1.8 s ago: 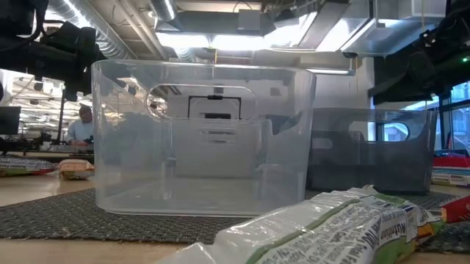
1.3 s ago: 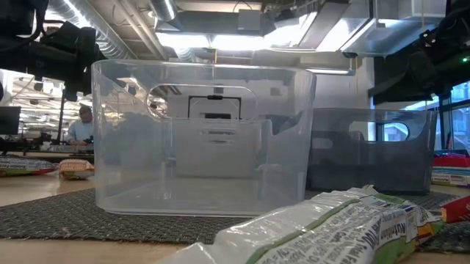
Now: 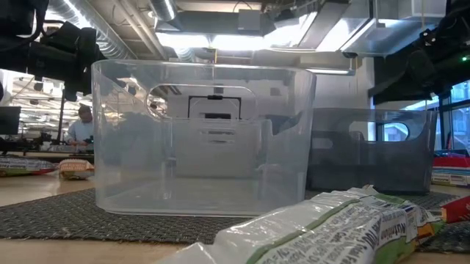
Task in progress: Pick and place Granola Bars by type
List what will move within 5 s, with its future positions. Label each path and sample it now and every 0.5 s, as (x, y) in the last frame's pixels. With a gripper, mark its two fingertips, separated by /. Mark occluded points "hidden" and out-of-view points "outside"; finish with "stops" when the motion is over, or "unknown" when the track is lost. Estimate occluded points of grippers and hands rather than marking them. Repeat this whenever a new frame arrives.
robot's left gripper: (124, 84)/(130, 76) (123, 84)/(129, 78) (123, 82)/(129, 78) (123, 82)/(129, 78) (123, 82)/(129, 78) (123, 82)/(129, 77) (123, 81)/(129, 76) (124, 71)/(130, 66) stops
robot's right gripper: (380, 97)/(386, 100) (380, 98)/(386, 102) (380, 98)/(386, 102) (374, 83)/(381, 92) (375, 84)/(382, 91) (373, 82)/(379, 92) (368, 63)/(375, 78) (356, 58)/(367, 71) (362, 98)/(381, 104) (380, 138)/(402, 137) (398, 163)/(421, 158)

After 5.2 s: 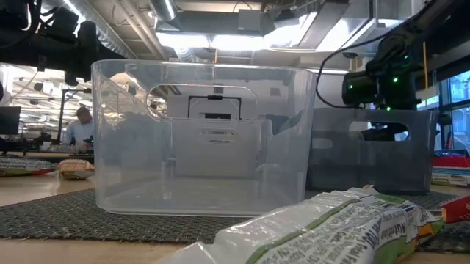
white wrapped granola bar: hidden hidden hidden hidden hidden hidden hidden (334, 104) (347, 97) (355, 135) (359, 156)
robot's right gripper: (395, 171)/(417, 166) (397, 182)/(418, 177) (400, 181)/(410, 178) (400, 181)/(408, 178) (395, 179)/(402, 177) (368, 166)/(375, 164) (334, 141)/(340, 141) (328, 103)/(333, 105) (337, 94)/(341, 99) (343, 147)/(347, 146) (354, 158)/(354, 157)

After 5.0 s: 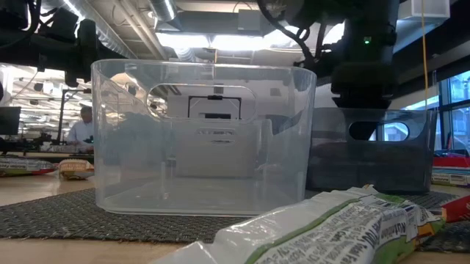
white wrapped granola bar: (359, 156) (360, 175) stops
robot's left gripper: (124, 69)/(130, 63) (124, 69)/(130, 63) (124, 69)/(130, 63) (124, 69)/(130, 63) (124, 69)/(130, 63) (124, 71)/(129, 63) (125, 69)/(130, 61) (136, 47)/(134, 34) (163, 55)/(167, 43) (139, 107)/(151, 100) (129, 129)/(141, 125)
robot's right gripper: (354, 158)/(354, 157) (351, 144)/(353, 143) (356, 89)/(356, 81) (372, 101)/(376, 103) (368, 118)/(364, 118) (365, 115)/(358, 112) (365, 114)/(358, 113) (360, 117)/(356, 115) (354, 119)/(354, 119) (355, 122)/(354, 122) (362, 124)/(358, 125)

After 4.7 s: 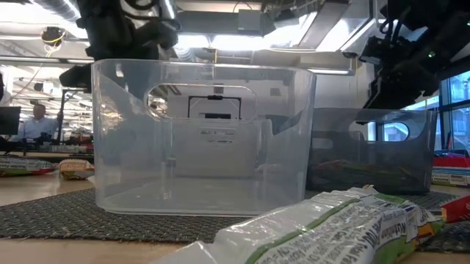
orange and blue granola bar: (76, 169) (76, 169) (76, 169) (76, 169) (73, 169) (68, 169) (69, 169) (68, 169) (67, 169) (77, 160) (94, 146)
robot's left gripper: (130, 120)/(143, 115) (128, 130)/(143, 124) (125, 131)/(149, 122) (106, 131)/(138, 125) (56, 163)/(96, 165) (50, 176)/(87, 182) (69, 172)/(104, 175) (70, 172)/(99, 176) (76, 172)/(93, 175) (80, 172)/(91, 174) (105, 158)/(115, 160)
robot's right gripper: (359, 123)/(355, 123) (365, 124)/(359, 126) (367, 126)/(361, 127) (367, 126)/(361, 127) (367, 128)/(361, 129) (367, 131)/(361, 132) stops

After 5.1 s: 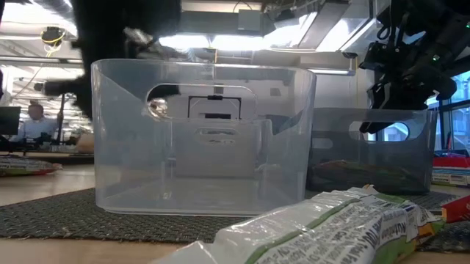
orange and blue granola bar: (98, 143) (173, 113) (218, 121) hidden hidden hidden hidden hidden hidden hidden hidden
robot's left gripper: (119, 145)/(128, 146) (191, 92)/(199, 91) (220, 120)/(227, 119) (222, 151)/(229, 150) (225, 145)/(236, 144) (227, 80)/(239, 73) (215, 44)/(226, 30) (215, 47)/(226, 29) (209, 41)/(227, 16) (123, 66)/(162, 40) outside
robot's right gripper: (368, 132)/(361, 132) (368, 132)/(361, 132) (368, 132)/(361, 132) (368, 132)/(360, 132) (368, 132)/(361, 132) (369, 133)/(361, 133) (370, 134)/(363, 134) (376, 137)/(367, 136) stops

